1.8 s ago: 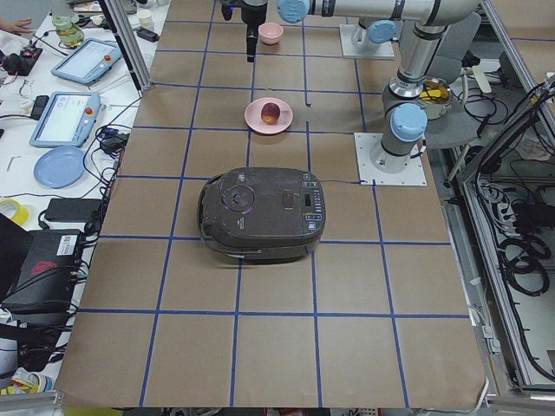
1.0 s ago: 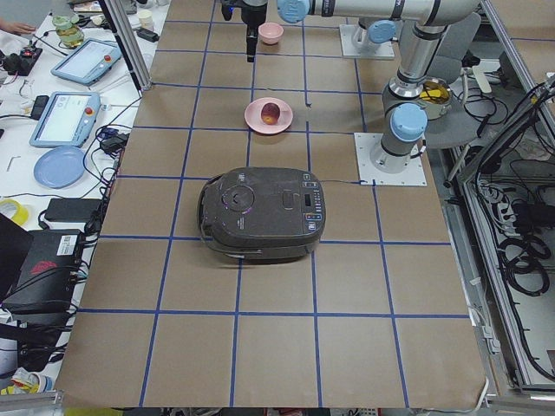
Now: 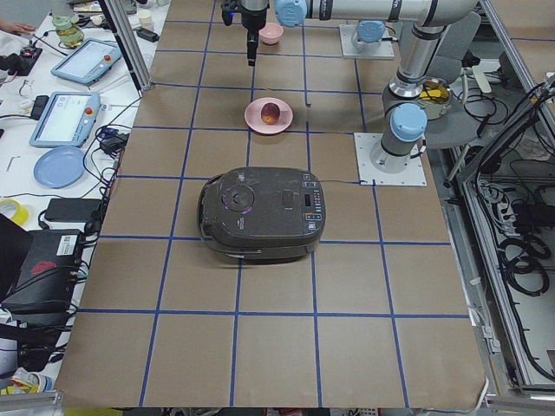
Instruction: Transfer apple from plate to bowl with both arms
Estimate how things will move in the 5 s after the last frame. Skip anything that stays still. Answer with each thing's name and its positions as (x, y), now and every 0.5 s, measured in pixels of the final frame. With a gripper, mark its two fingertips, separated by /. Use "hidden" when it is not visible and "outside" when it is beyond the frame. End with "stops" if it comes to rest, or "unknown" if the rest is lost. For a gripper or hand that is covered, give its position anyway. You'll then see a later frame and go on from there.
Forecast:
small pink bowl: (271, 33) hidden hidden hidden hidden hidden (269, 65) (269, 65) (269, 65) hidden hidden
robot's left gripper: (252, 67)/(253, 51) (257, 74)/(258, 57) (259, 87)/(260, 71) (264, 106)/(265, 90) (265, 111)/(266, 94) (266, 111)/(267, 95) (266, 111)/(267, 95) (265, 112)/(267, 96) (265, 113)/(267, 98) (265, 115)/(268, 100) (267, 118)/(270, 103)
robot's right gripper: (268, 11)/(269, 1) (270, 26)/(270, 19) (272, 31)/(272, 28) (269, 29)/(269, 28) (265, 39)/(265, 39) (270, 57)/(270, 57) (265, 52)/(266, 46) (264, 18)/(266, 6) outside stops

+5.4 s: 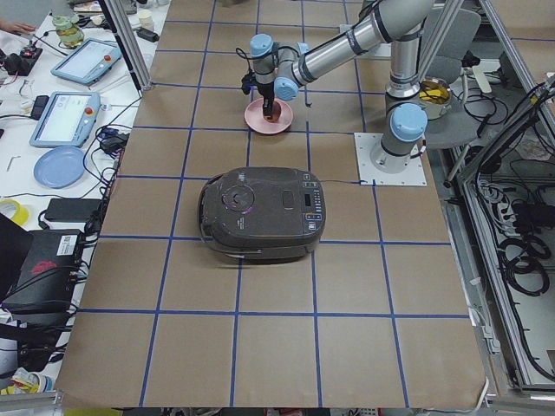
red apple: (271, 111) (267, 95) (265, 79) (267, 63) (267, 57) (267, 59) stops
robot's left gripper: (270, 120)/(272, 109) (265, 109)/(266, 97) (265, 83)/(264, 71) (270, 68)/(269, 56) (268, 63)/(265, 51) (266, 67)/(264, 55) (266, 70)/(264, 58) (265, 72)/(262, 55) (261, 67)/(258, 49) (251, 71)/(249, 52) (252, 86)/(254, 68)

